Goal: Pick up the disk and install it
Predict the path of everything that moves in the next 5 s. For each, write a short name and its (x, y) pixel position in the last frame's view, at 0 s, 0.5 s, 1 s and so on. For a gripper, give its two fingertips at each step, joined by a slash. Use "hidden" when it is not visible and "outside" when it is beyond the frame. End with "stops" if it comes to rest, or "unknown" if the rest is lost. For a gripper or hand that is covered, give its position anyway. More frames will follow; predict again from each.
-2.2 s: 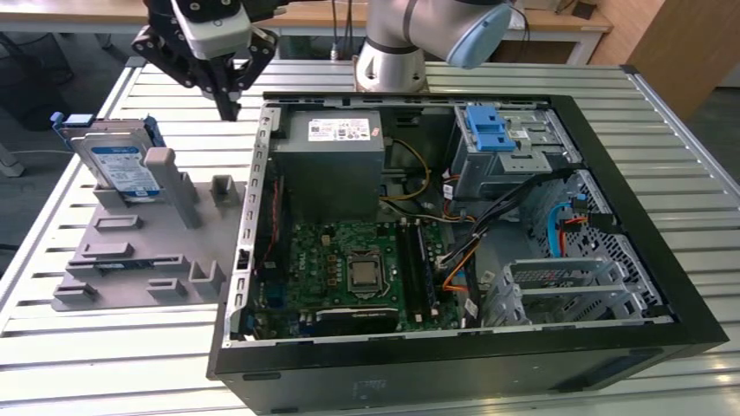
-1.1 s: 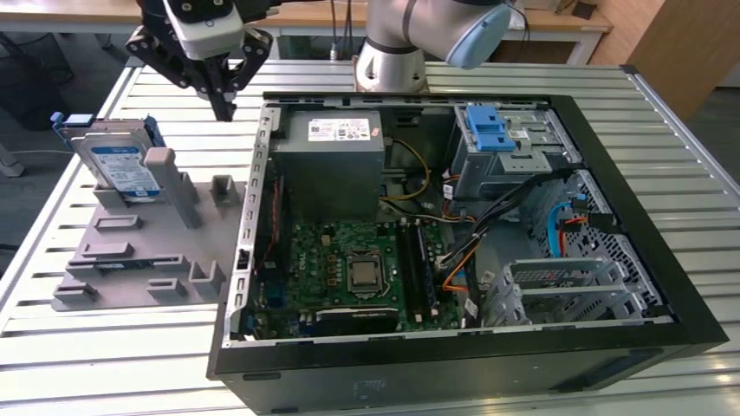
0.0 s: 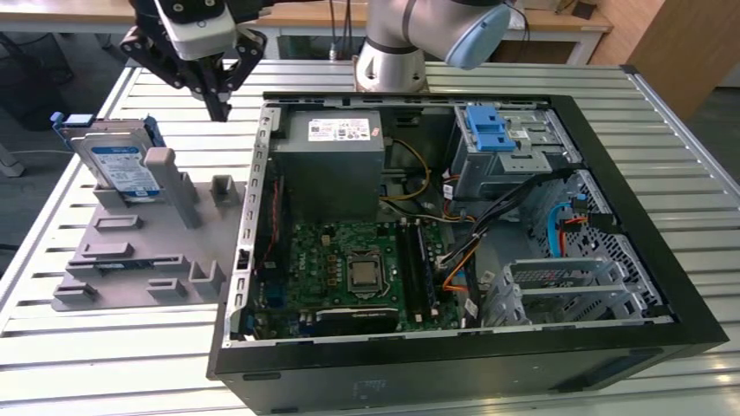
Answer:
gripper: (224, 119)/(224, 119) (222, 119)/(222, 119) (220, 119)/(220, 119) (219, 119)/(218, 119) (217, 120)/(216, 120) (215, 120)/(215, 120) (214, 120)/(213, 120) (212, 120)/(212, 120) stops

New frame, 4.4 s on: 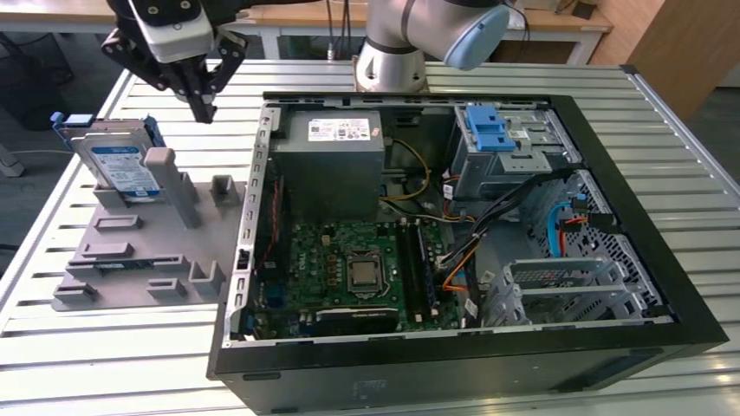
gripper: (209, 120)/(209, 120) (208, 121)/(207, 121) (206, 121)/(206, 121) (203, 121)/(203, 121) (197, 120)/(196, 120) (194, 120)/(193, 120) (192, 120)/(191, 120) (189, 120)/(189, 120) (187, 120)/(186, 120) stops

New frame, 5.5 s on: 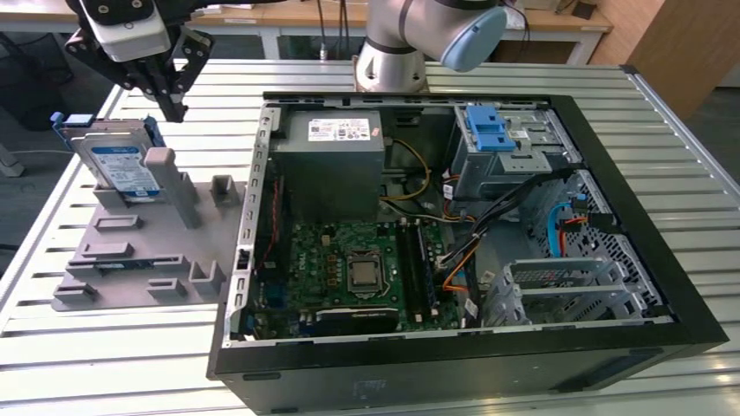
gripper: (180, 120)/(179, 120) (177, 120)/(177, 120) (175, 120)/(174, 120) (173, 120)/(172, 120) (170, 120)/(170, 120) (168, 120)/(167, 120) (162, 120)/(161, 120) (160, 120)/(159, 120) (157, 121)/(157, 121) stops

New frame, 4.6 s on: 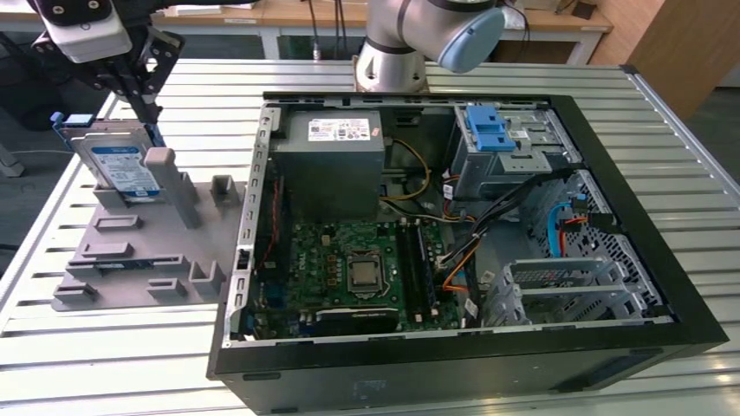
gripper: (154, 121)/(153, 121) (151, 121)/(150, 121) (150, 121)/(149, 121) (149, 121)/(148, 121) (148, 118)/(147, 118) (146, 116)/(145, 116) (144, 116)/(144, 116) stops

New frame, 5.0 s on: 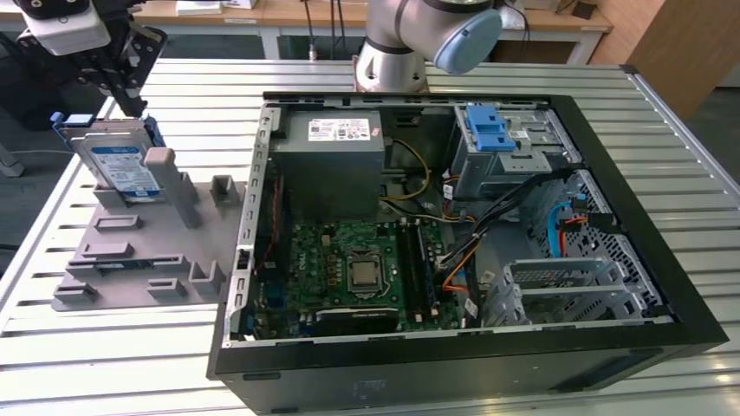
gripper: (139, 115)/(138, 115) (138, 115)/(138, 115) (138, 113)/(137, 113) (133, 111)/(132, 111) (131, 110)/(130, 110) (130, 110)/(130, 110) (129, 110)/(129, 110) stops

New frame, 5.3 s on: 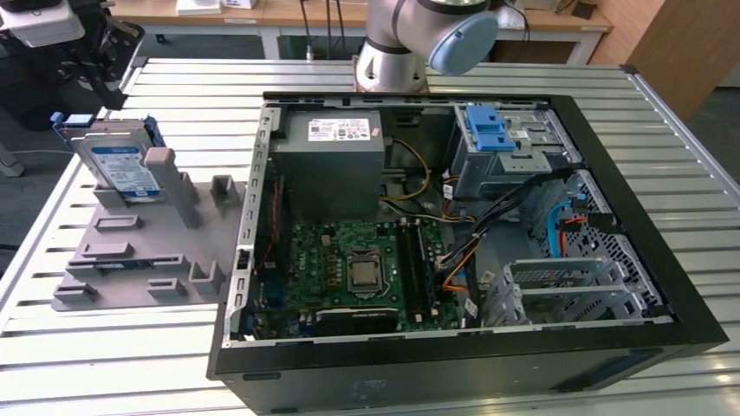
gripper: (120, 108)/(119, 108) (108, 104)/(107, 104) (88, 105)/(88, 105) (76, 105)/(75, 105) stops

